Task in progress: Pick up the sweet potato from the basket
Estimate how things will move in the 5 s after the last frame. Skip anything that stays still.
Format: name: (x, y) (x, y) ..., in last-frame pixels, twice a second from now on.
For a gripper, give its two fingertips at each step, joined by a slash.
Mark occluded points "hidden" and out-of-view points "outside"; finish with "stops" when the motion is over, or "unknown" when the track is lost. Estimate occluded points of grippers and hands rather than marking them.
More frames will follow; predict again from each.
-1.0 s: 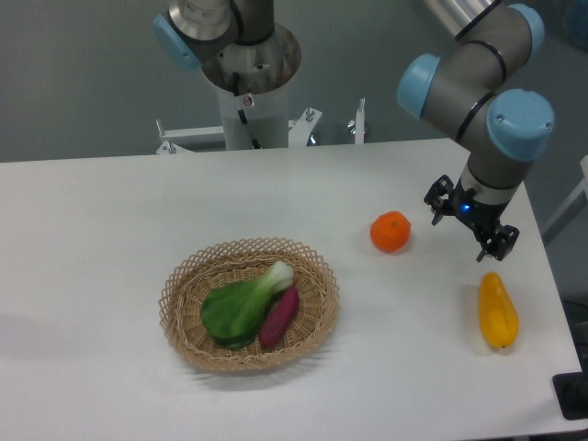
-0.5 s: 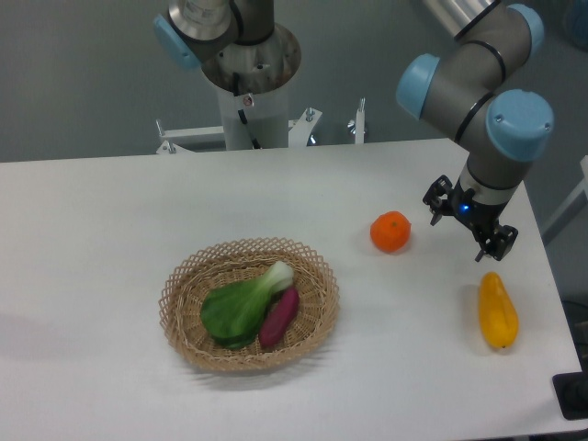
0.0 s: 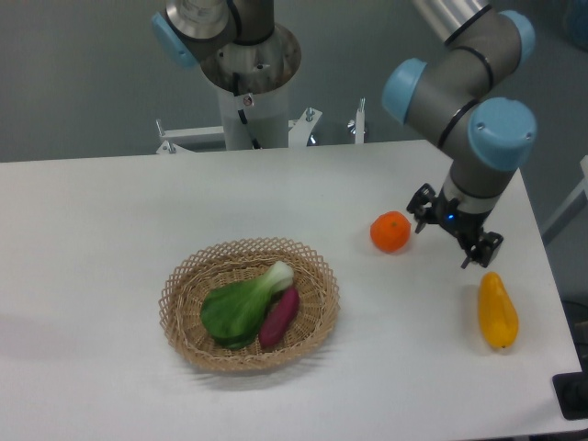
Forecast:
purple sweet potato: (279, 318) (279, 318) (279, 318) (279, 318) (279, 318) (279, 318) (278, 320) (281, 321) (285, 322) (289, 322) (304, 320)
gripper: (468, 262)/(425, 230) (411, 288)/(366, 258) (358, 299)/(311, 275) (331, 302)/(283, 282) (319, 305)/(274, 291) (311, 315)/(271, 305) (305, 319)/(270, 311) (299, 319)/(271, 312) (295, 320)/(278, 317) (296, 320)/(279, 316) (309, 319)/(291, 316)

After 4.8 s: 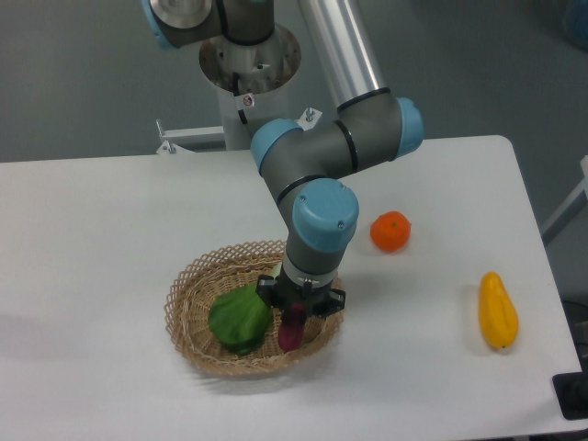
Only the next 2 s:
purple sweet potato: (294, 322) (324, 316) (372, 294) (408, 275) (425, 263)
gripper: (302, 318)/(284, 314) (331, 314)/(312, 311) (382, 294)/(364, 290) (418, 275)/(402, 269) (436, 264)/(419, 255)

